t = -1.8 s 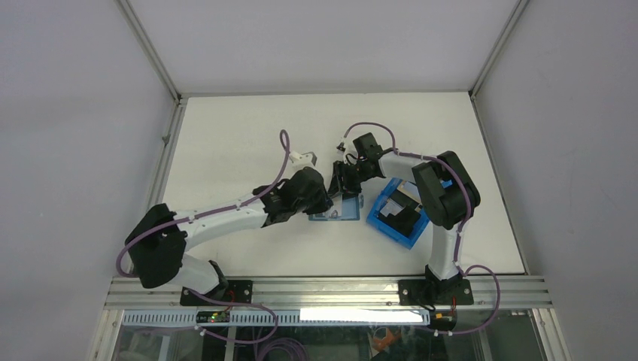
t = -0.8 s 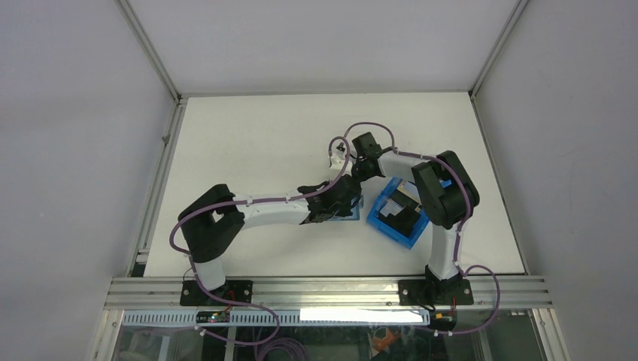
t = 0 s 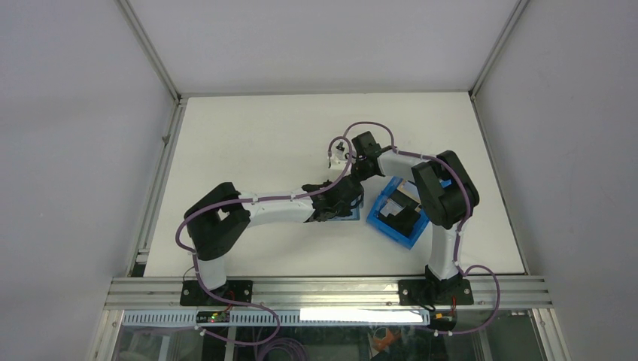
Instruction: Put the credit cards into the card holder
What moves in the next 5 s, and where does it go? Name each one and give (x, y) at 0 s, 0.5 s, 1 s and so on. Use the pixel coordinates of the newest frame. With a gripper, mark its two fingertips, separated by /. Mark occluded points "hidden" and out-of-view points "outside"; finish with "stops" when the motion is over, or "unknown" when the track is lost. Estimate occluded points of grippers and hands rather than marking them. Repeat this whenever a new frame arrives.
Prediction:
robot's left gripper: (341, 206)/(346, 206) (350, 209)/(356, 210) (349, 207)/(356, 208) (348, 206)/(354, 206) (348, 206)/(350, 205) (344, 205)/(346, 206) (329, 208)/(334, 209) (327, 207)/(337, 208) (334, 206)/(342, 207) (334, 206)/(341, 207) (316, 190)/(324, 190)
robot's right gripper: (326, 198)/(334, 200) (326, 198)/(334, 200) (325, 198)/(334, 200) (324, 197)/(334, 199) (324, 197)/(334, 199) (324, 196)/(334, 199) (325, 195)/(335, 198) (327, 195)/(338, 197) (330, 193)/(343, 194) (340, 190)/(352, 191) (346, 188)/(354, 187)

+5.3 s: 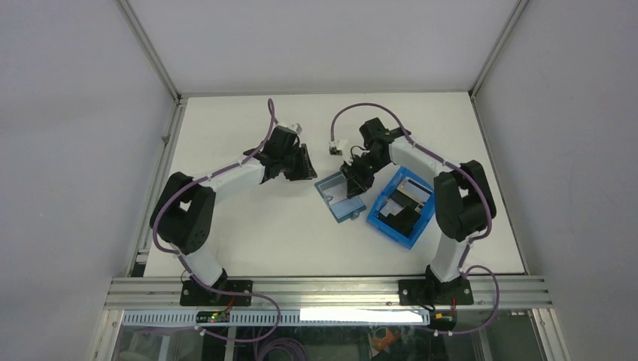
blue bin with cards: (411, 200) (411, 200) (411, 200) (411, 201) (411, 201) (413, 201) (428, 202) (436, 202) stops
robot's left gripper: (311, 177)/(316, 175) (316, 178)/(318, 177) (315, 183)/(318, 182) (315, 189)/(317, 188) (302, 194)/(305, 192) (271, 170)/(294, 162) (283, 186)/(300, 177) (303, 194)/(317, 187) (308, 196)/(324, 190) (318, 190)/(329, 184) (328, 187)/(331, 184)
robot's right gripper: (348, 196)/(349, 194) (350, 205)/(350, 205) (346, 203)/(346, 203) (342, 192)/(342, 192) (342, 191)/(342, 189) (366, 210)/(367, 209) (394, 204)/(395, 202) (365, 189)/(369, 185) (365, 197)/(369, 195) stops

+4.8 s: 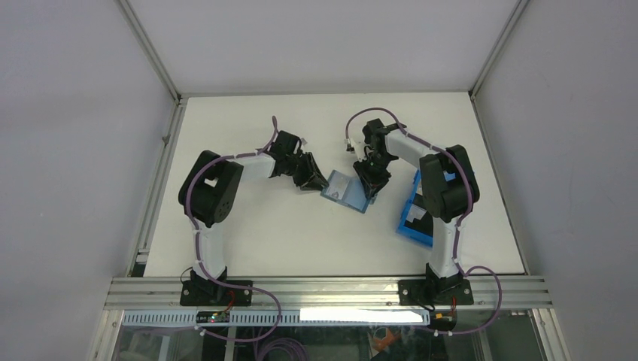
teal card holder: (347, 191) (350, 191) (334, 194) (318, 210) (314, 217) (317, 218) (323, 215) (330, 213) (334, 211) (336, 209) (338, 206)
robot's left gripper: (324, 188)/(329, 185) (332, 185)/(334, 183) (320, 188)/(321, 187) (298, 209)/(299, 209) (303, 210)/(307, 210) (319, 221)/(332, 223) (325, 216)/(328, 215) (335, 215)/(336, 214) (337, 214)/(338, 214) (344, 206)/(346, 205) (334, 199)/(335, 198)
robot's right gripper: (368, 197)/(371, 196) (368, 197)/(371, 196) (365, 193)/(371, 190) (362, 188)/(368, 185) (361, 191)/(367, 188) (358, 196)/(364, 193) (340, 210)/(344, 204) (339, 209)/(346, 203) (347, 200)/(347, 200) (348, 188)/(348, 188) (350, 190)/(350, 190)

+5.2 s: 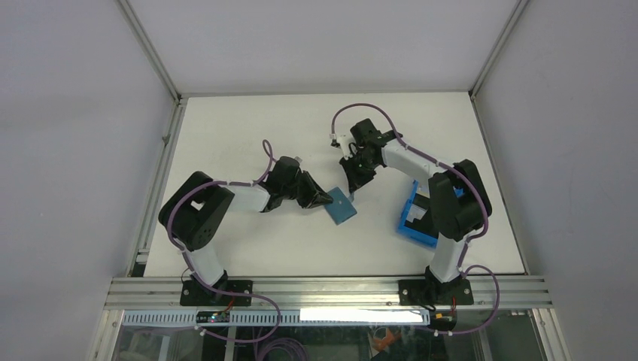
robot's left gripper: (331, 200)/(332, 199) (332, 200)/(333, 199) (333, 201)/(333, 200) (334, 201)/(335, 201) (335, 201)/(335, 200) (335, 201)/(335, 200) (334, 201)/(335, 200) (322, 205)/(324, 204) (331, 217)/(332, 216) (339, 213)/(340, 212) (339, 212)/(340, 211)
robot's right gripper: (351, 191)/(351, 191) (347, 196)/(347, 196) (343, 203)/(343, 203) (341, 202)/(341, 202) (341, 202)/(343, 202) (342, 202)/(342, 202) (342, 202)/(342, 202) (344, 201)/(344, 201) (344, 196)/(344, 196) (351, 193)/(351, 193) (350, 196)/(350, 196)

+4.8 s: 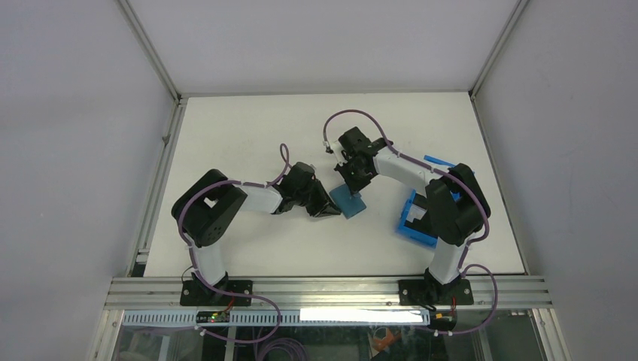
robot's left gripper: (339, 212)/(340, 211) (339, 212)/(341, 211) (341, 211)/(342, 210) (341, 211)/(342, 210) (342, 210)/(343, 209) (342, 210)/(343, 209) (342, 210)/(343, 209) (343, 211)/(343, 210) (343, 211)/(344, 210) (337, 210)/(341, 208) (321, 193)/(331, 192)
robot's right gripper: (352, 192)/(352, 192) (350, 197)/(350, 197) (352, 193)/(352, 193) (350, 194)/(350, 194) (352, 194)/(352, 194) (352, 193)/(352, 193) (353, 193)/(353, 193) (352, 194)/(352, 194) (352, 195)/(352, 195) (354, 193)/(363, 186) (353, 188)/(363, 171)

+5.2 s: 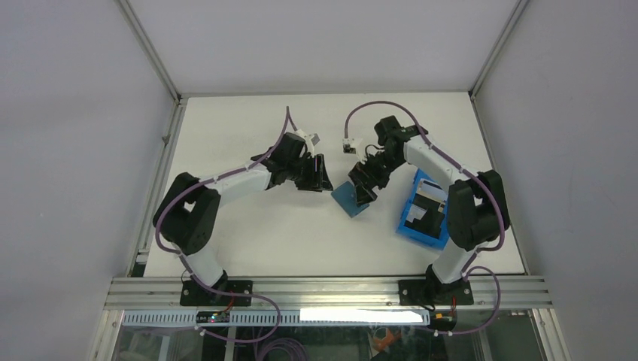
robot's left gripper: (322, 189)/(332, 188) (333, 191)/(337, 191) (330, 208)/(333, 207) (329, 196)/(334, 194) (324, 207)/(329, 205) (326, 204)/(330, 202) (327, 203)/(331, 201) (327, 203)/(331, 201) (329, 202)/(332, 200) (343, 197)/(345, 196) (347, 197)/(348, 197)
robot's right gripper: (357, 204)/(366, 188) (357, 200)/(365, 188) (360, 195)/(365, 187) stops

